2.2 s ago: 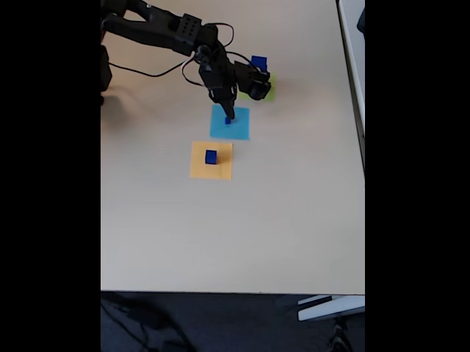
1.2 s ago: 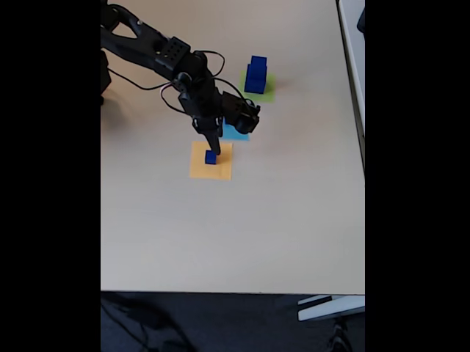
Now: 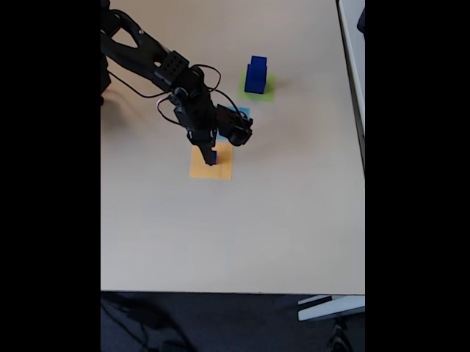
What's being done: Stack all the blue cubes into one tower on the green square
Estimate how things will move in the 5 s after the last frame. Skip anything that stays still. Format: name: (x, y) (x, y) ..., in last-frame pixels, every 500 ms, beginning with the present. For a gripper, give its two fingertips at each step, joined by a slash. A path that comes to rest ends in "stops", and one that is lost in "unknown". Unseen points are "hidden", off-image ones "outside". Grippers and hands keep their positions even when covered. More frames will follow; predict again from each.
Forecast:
small blue cube: (211, 157) (211, 157) (210, 153) (216, 136) (232, 105) (245, 82) (256, 62) (257, 55) stops
gripper: (216, 148)/(214, 162) (213, 150)/(211, 165) (214, 150)/(213, 156) (217, 136)/(217, 141) (238, 100)/(236, 106) (251, 75)/(249, 81) (261, 60)/(261, 66) (262, 52)/(262, 57) stops

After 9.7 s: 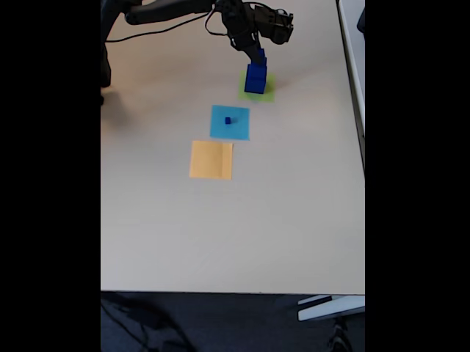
gripper: (262, 54)/(262, 60) (262, 54)/(262, 60) (262, 54)/(262, 61) (262, 54)/(262, 62) (262, 55)/(262, 63) (262, 55)/(262, 65) (262, 55)/(262, 68) (279, 43)/(281, 56) (283, 53)/(287, 65) (262, 76)/(264, 87) (246, 94)/(247, 104)

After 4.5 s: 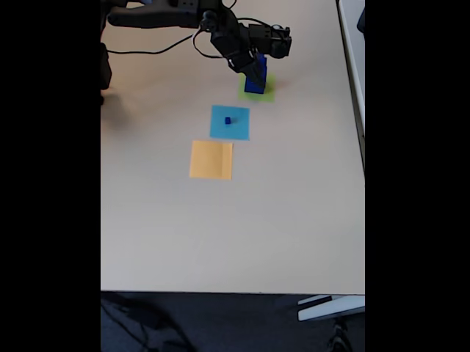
tiny blue cube: (228, 120) (228, 120) (228, 120) (228, 120) (228, 120) (228, 120) (228, 120) (228, 120) (228, 119) (231, 110) (238, 95)
gripper: (262, 76)/(264, 87) (246, 94)/(247, 104) (240, 103)/(241, 113) (236, 110)/(237, 120) (235, 113)/(235, 122) (234, 112)/(234, 121) (231, 114)/(231, 122) (229, 118)/(229, 125) (228, 118)/(228, 120) (228, 118)/(228, 120) (230, 102)/(230, 104)

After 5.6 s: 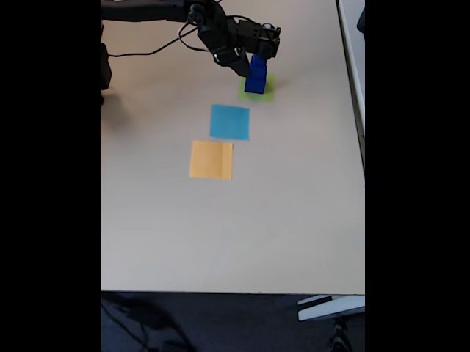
tiny blue cube: (249, 73) (258, 60) (261, 54) (263, 48) (261, 49) (261, 47) (261, 48) (260, 49) stops
gripper: (251, 72)/(251, 74) (260, 60)/(259, 61) (262, 53)/(262, 55) (263, 49)/(263, 51) (262, 49)/(262, 51) (261, 47)/(261, 49) (261, 48)/(261, 49) (261, 50)/(261, 52) stops

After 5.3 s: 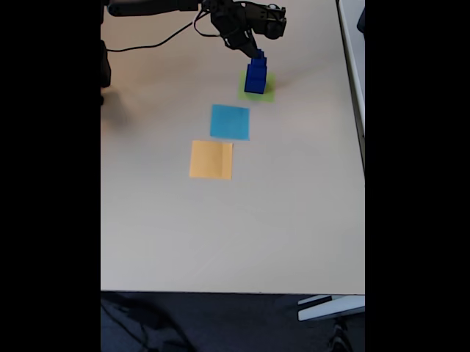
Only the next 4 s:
gripper: (258, 53)/(258, 54) (258, 53)/(258, 54) (258, 53)/(259, 55) (258, 53)/(259, 56) (258, 53)/(259, 55) (258, 52)/(258, 53) (258, 52)/(258, 53) (257, 52)/(257, 52) (266, 42)/(266, 42)

